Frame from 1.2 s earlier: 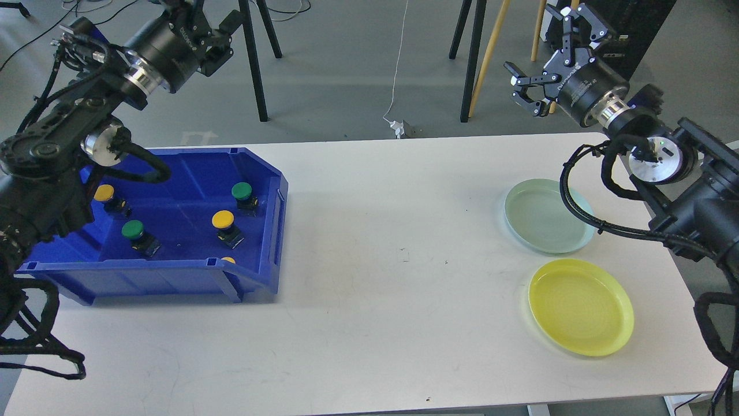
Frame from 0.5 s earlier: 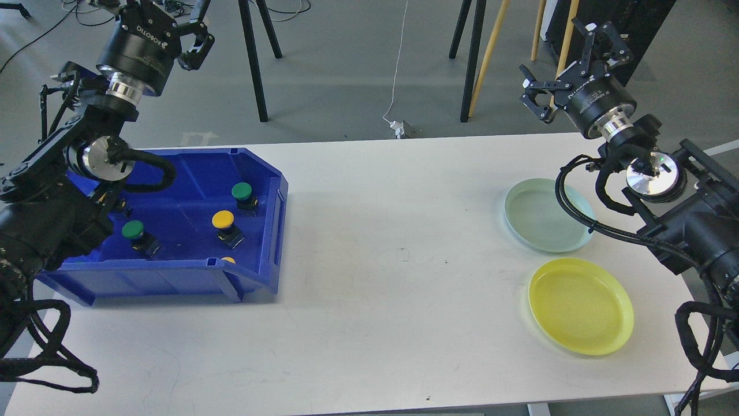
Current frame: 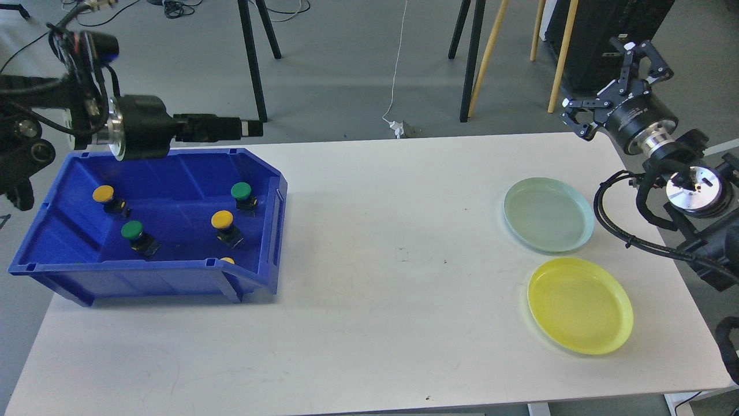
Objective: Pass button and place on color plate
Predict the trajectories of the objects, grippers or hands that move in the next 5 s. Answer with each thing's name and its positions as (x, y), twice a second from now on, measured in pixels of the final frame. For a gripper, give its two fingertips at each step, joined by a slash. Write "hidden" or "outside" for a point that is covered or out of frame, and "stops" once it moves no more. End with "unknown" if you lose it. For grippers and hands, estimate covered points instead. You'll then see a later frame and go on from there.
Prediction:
yellow push button: (227, 228) (228, 228) (229, 228) (230, 228) (232, 228) (224, 129) (394, 124) (426, 138) (420, 133) (418, 132) (443, 132)
robot's left gripper: (251, 141)/(220, 139) (227, 228)/(196, 205) (235, 227)/(203, 206) (234, 232)/(213, 219) (224, 226)/(223, 225) (214, 121)/(212, 121) (396, 130)/(395, 132) (412, 141)/(411, 142) (405, 136)/(405, 138) (402, 134)/(401, 135) (387, 112)/(383, 150)
robot's right gripper: (612, 40)/(564, 83) (622, 65)/(576, 106) (621, 68)/(576, 109) (620, 78)/(576, 118) (619, 88)/(576, 127) (626, 70)/(580, 112) (538, 103)/(515, 152) (475, 115)/(454, 161) (450, 113)/(435, 153) (428, 121)/(424, 131) (431, 128)/(431, 128)

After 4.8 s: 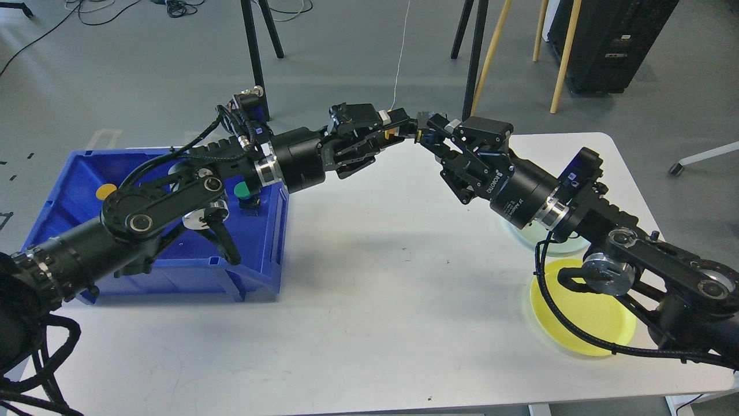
yellow push button: (416, 129) (506, 138) (586, 316) (591, 324) stops
green push button: hidden hidden (140, 238) (140, 238) (140, 238) (142, 238) (164, 208) (186, 177) (305, 137) (414, 117) (431, 113)
robot's left gripper: (398, 122)/(391, 151) (372, 94)/(374, 137) (252, 109)/(223, 114) (174, 225)/(138, 202) (160, 240)/(122, 219) (147, 240)/(116, 225) (132, 232)/(131, 232) (160, 175)/(160, 175) (354, 89)/(354, 89) (405, 120)/(405, 120) (403, 122)/(403, 122)
robot's right gripper: (429, 126)/(429, 127) (524, 151)/(524, 151) (617, 318)/(573, 333) (651, 235)/(591, 251) (664, 168)/(598, 186) (658, 174)/(593, 193) (657, 186)/(593, 204) (655, 173)/(594, 203) (575, 106)/(542, 151) (474, 98)/(458, 140) (426, 108)/(421, 126)

